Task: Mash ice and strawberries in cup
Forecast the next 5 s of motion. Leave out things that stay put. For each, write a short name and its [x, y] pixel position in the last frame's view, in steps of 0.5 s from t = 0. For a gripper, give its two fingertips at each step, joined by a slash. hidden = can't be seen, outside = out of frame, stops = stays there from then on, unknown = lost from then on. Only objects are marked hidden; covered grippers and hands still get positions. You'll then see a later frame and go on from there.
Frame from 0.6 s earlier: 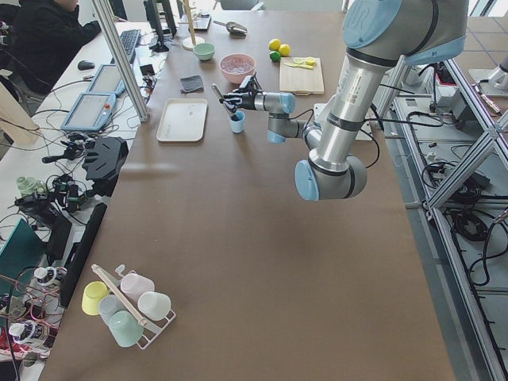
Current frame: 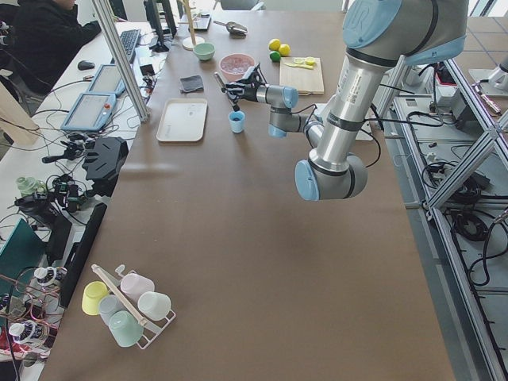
steel muddler with black tip: [226, 91] [227, 94] [227, 97] [222, 102] [209, 109] [210, 148] [223, 218] [229, 237] [233, 246] [236, 252] [236, 252]
robot's left gripper: [222, 90]/[225, 86] [225, 94]/[228, 90] [225, 100]/[227, 96] [219, 89]/[223, 85] [202, 96]/[205, 91] [200, 157]/[201, 150] [221, 232]/[221, 225] [226, 250]/[226, 243] [223, 255]/[226, 233] [196, 243]/[200, 218] [191, 246]/[198, 218]

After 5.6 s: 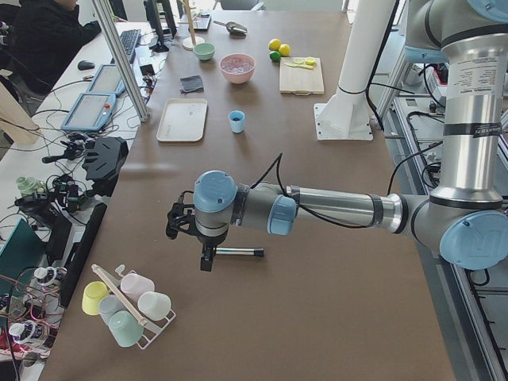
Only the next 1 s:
robot's left gripper: [207, 264]/[213, 235] [207, 269]/[213, 240] [201, 278]/[207, 248]

